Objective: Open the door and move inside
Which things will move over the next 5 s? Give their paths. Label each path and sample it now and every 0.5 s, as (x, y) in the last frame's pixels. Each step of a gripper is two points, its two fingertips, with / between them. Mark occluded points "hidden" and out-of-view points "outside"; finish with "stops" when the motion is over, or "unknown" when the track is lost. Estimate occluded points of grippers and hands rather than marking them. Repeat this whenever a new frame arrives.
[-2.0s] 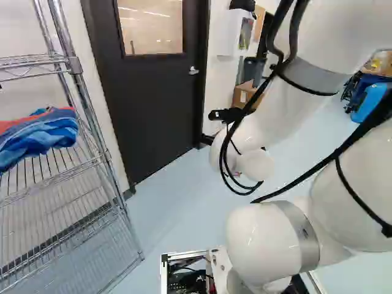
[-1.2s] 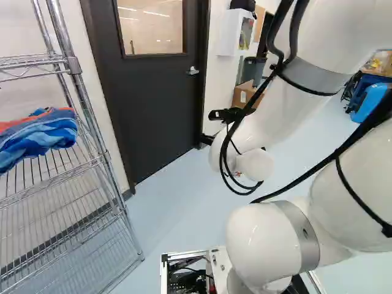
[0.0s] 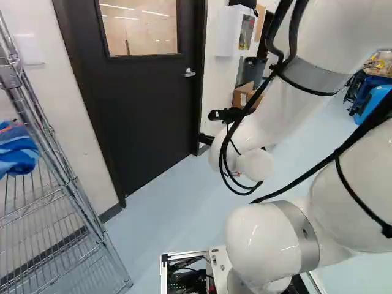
dark door with window: (143, 83) (145, 86) (154, 87) (162, 89) (167, 92) (163, 94) (153, 98) (148, 100) (143, 102) (140, 103) (140, 103)
robot's right gripper: (203, 133)/(229, 131) (203, 133)/(229, 131) (203, 133)/(229, 131) (203, 133)/(229, 131) (203, 133)/(229, 131) (203, 133)/(229, 131) (203, 133)/(229, 131) (203, 133)/(229, 131) (203, 133)/(229, 131) (202, 128)/(228, 127) (201, 118)/(227, 117)

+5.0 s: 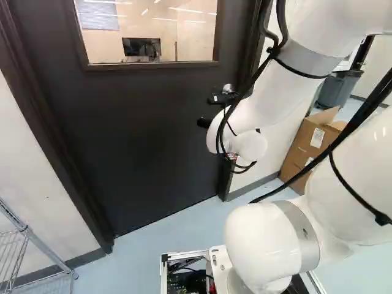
robot's right gripper: (201, 118)/(227, 117) (201, 109)/(227, 109) (201, 101)/(227, 101) (201, 92)/(227, 92) (201, 84)/(227, 85) (199, 83)/(225, 83) (197, 89)/(222, 88) (196, 95)/(220, 95) (196, 102)/(220, 102) (196, 109)/(219, 108) (196, 114)/(218, 113)

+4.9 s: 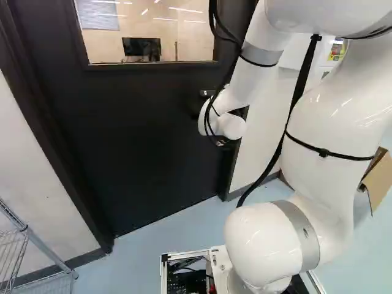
robot's right gripper: (196, 113)/(218, 112) (196, 115)/(219, 114) (197, 118)/(221, 117) (198, 115)/(223, 114) (198, 108)/(224, 107) (199, 101)/(225, 100) (199, 93)/(225, 93) (200, 84)/(226, 84) (202, 80)/(229, 80) (202, 84)/(227, 84) (202, 91)/(226, 91)

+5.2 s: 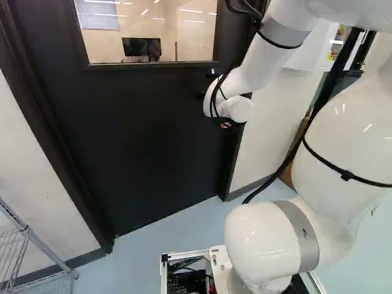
dark door with window: (140, 103) (140, 103) (139, 102) (138, 102) (137, 101) (135, 99) (133, 98) (130, 96) (128, 96) stops
robot's right gripper: (201, 93)/(225, 93) (201, 100)/(224, 100) (201, 105)/(224, 105) (203, 104)/(226, 105) (203, 101)/(225, 105) (198, 99)/(218, 102) (193, 96)/(212, 100) (187, 94)/(206, 97) (185, 96)/(205, 98) (174, 98)/(194, 98) (160, 100)/(180, 96)

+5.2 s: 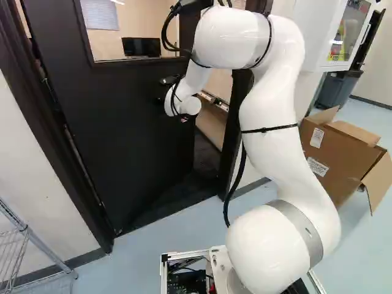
dark door with window: (126, 94) (120, 92) (116, 91) stops
robot's right gripper: (158, 99)/(177, 95) (152, 97)/(171, 93) (146, 97)/(165, 93) (145, 99)/(165, 95) (146, 102)/(166, 97) (150, 103)/(172, 100) (157, 105)/(179, 103) (161, 109)/(184, 106) (166, 112)/(190, 109) (171, 117)/(196, 112) (177, 119)/(202, 114)

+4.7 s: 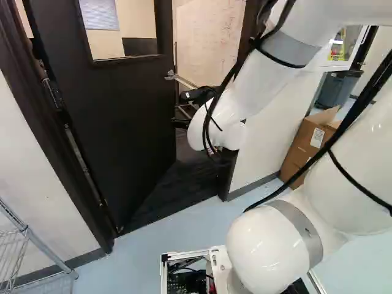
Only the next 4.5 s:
dark door with window: (115, 91) (115, 91) (115, 91) (119, 91) (127, 92) (134, 92) (142, 95) (146, 99) (155, 100) (162, 100)

